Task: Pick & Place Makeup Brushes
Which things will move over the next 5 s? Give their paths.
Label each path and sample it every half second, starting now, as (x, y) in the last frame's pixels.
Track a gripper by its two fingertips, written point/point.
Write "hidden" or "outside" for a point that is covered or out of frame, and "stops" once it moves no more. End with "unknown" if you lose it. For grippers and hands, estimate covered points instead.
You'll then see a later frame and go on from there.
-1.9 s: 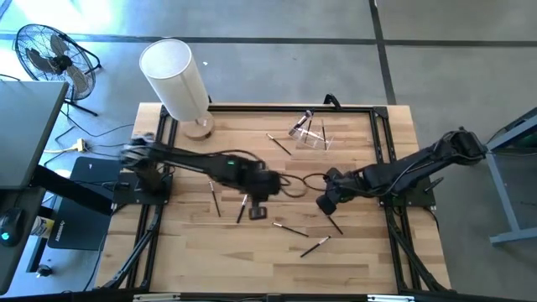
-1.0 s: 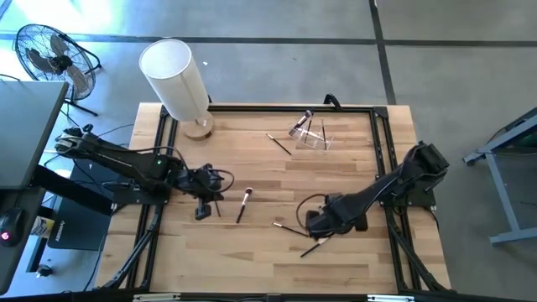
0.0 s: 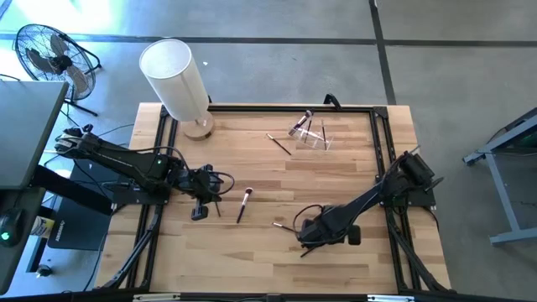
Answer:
black makeup brush with silver ferrule: (315, 247) (315, 252) (326, 259) (324, 250) (324, 200) (325, 151) (320, 128) (314, 126) (313, 133) stops
robot's left gripper: (221, 201)/(221, 201) (221, 201)/(221, 201) (221, 201)/(221, 201) (221, 201)/(221, 201) (226, 201)/(226, 201) (232, 181)/(232, 181) (235, 168)/(235, 168) (235, 166)/(235, 166) (235, 160)/(238, 164) (227, 164)/(231, 166) (205, 177)/(211, 176)
robot's right gripper: (329, 237)/(334, 238) (326, 240)/(330, 240) (323, 234)/(323, 234) (317, 229)/(317, 229) (319, 190)/(319, 190) (323, 133)/(323, 133) (325, 105)/(325, 105) (314, 110)/(315, 109) (312, 114)/(313, 112) (311, 137)/(311, 137) (311, 143)/(311, 143)

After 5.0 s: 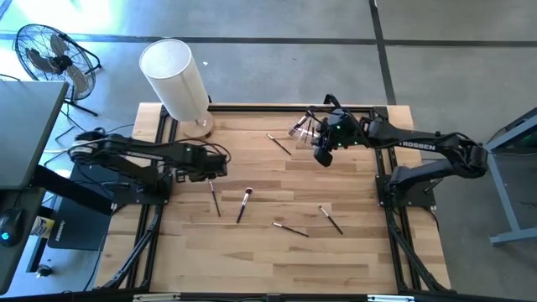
slim black makeup brush: (215, 199) (216, 198) (217, 197) (214, 200) (239, 175) (273, 148) (282, 147) (291, 146) (301, 142) (312, 134) (323, 127)
robot's left gripper: (205, 177)/(211, 176) (205, 181)/(211, 181) (208, 180)/(213, 179) (213, 179)/(213, 179) (242, 151)/(242, 151) (277, 121)/(277, 121) (299, 125)/(299, 125) (302, 127)/(302, 128) (291, 126)/(295, 132) (272, 138)/(276, 144) (267, 146)/(272, 151)
robot's right gripper: (311, 143)/(311, 143) (310, 144)/(310, 144) (311, 145)/(311, 145) (311, 145)/(311, 145) (307, 144)/(308, 143) (290, 149)/(289, 143) (288, 144)/(287, 136) (288, 143)/(288, 143) (290, 136)/(290, 136) (310, 116)/(311, 115) (319, 115)/(319, 115)

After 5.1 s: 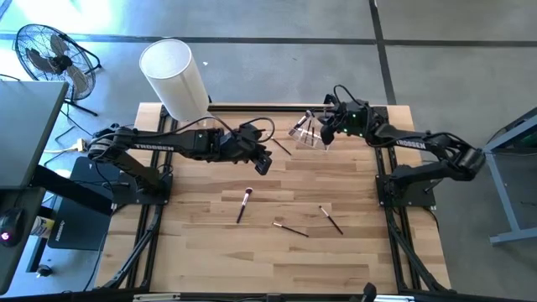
small-tipped black makeup brush: (331, 220) (331, 220) (331, 220) (331, 220) (331, 220) (331, 220) (331, 220) (321, 208) (305, 152) (295, 116) (296, 118)
robot's left gripper: (267, 147)/(272, 151) (256, 154)/(260, 159) (238, 173)/(238, 173) (227, 181)/(227, 181) (223, 190)/(223, 190) (221, 190)/(221, 191) (221, 186)/(221, 186) (222, 183)/(222, 183) (223, 166)/(223, 166) (223, 160)/(223, 160) (223, 161)/(223, 161)
robot's right gripper: (317, 118)/(318, 117) (317, 121)/(319, 118) (324, 129)/(325, 129) (311, 162)/(311, 162) (319, 193)/(321, 191) (318, 209)/(323, 205) (320, 209)/(323, 206) (310, 196)/(310, 196) (299, 137)/(299, 137) (291, 97)/(291, 97) (290, 104)/(291, 103)

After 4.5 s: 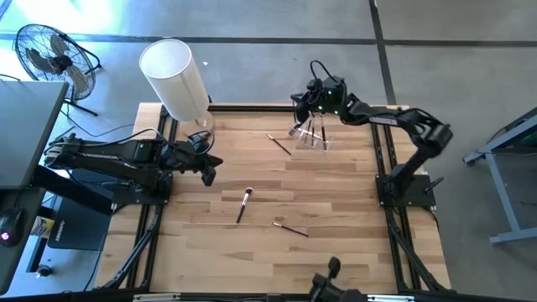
thick makeup brush with wide bristles: (244, 206) (244, 206) (244, 206) (244, 206) (244, 206) (244, 206) (244, 206) (253, 199) (265, 183) (288, 133) (305, 119)
robot's left gripper: (223, 160)/(223, 160) (223, 161)/(223, 161) (223, 156)/(224, 156) (234, 147)/(238, 151) (244, 163)/(249, 167) (244, 179)/(249, 182) (247, 190)/(251, 192) (251, 192)/(252, 192) (272, 168)/(272, 168) (297, 113)/(297, 113) (308, 104)/(308, 104)
robot's right gripper: (291, 97)/(291, 97) (290, 104)/(291, 103) (300, 106)/(302, 103) (313, 135)/(313, 135) (335, 166)/(335, 166) (341, 170)/(341, 170) (341, 171)/(341, 171) (340, 170)/(340, 170) (338, 170)/(338, 170) (329, 186)/(329, 186) (323, 171)/(323, 171)

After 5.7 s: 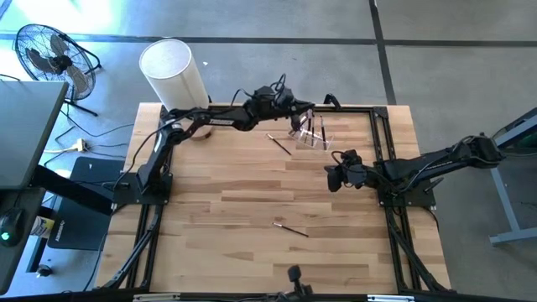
robot's left gripper: (312, 105)/(312, 105) (312, 105)/(312, 106) (312, 104)/(313, 106) (313, 108)/(316, 114) (286, 133)/(286, 134) (256, 161)/(256, 161) (227, 165)/(227, 165) (218, 168)/(218, 168) stops
robot's right gripper: (324, 168)/(324, 168) (323, 169)/(323, 169) (323, 172)/(323, 172) (322, 174)/(322, 174) (322, 174)/(322, 174) (321, 165)/(321, 165) (283, 147)/(283, 147) (268, 130)/(268, 130) (267, 132)/(269, 131) (271, 137)/(274, 135) (269, 132)/(271, 129)

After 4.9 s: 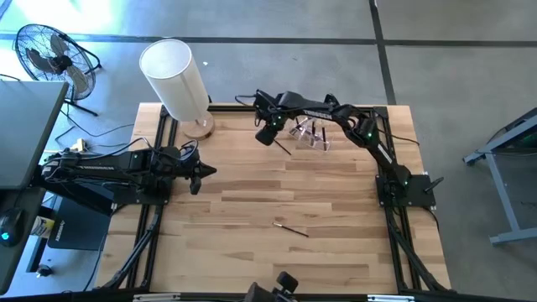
thin makeup brush with tan bristles: (279, 144) (279, 144) (276, 147) (274, 149) (271, 151) (268, 156) (264, 160) (271, 173) (281, 184) stops
robot's right gripper: (269, 134)/(271, 131) (271, 141)/(272, 138) (287, 150)/(287, 147) (287, 153)/(287, 149) (281, 154)/(282, 150) (272, 161)/(273, 158) (275, 163)/(275, 162) (284, 174)/(284, 174) (293, 186)/(293, 186) (293, 194)/(295, 191) (265, 175)/(266, 171)

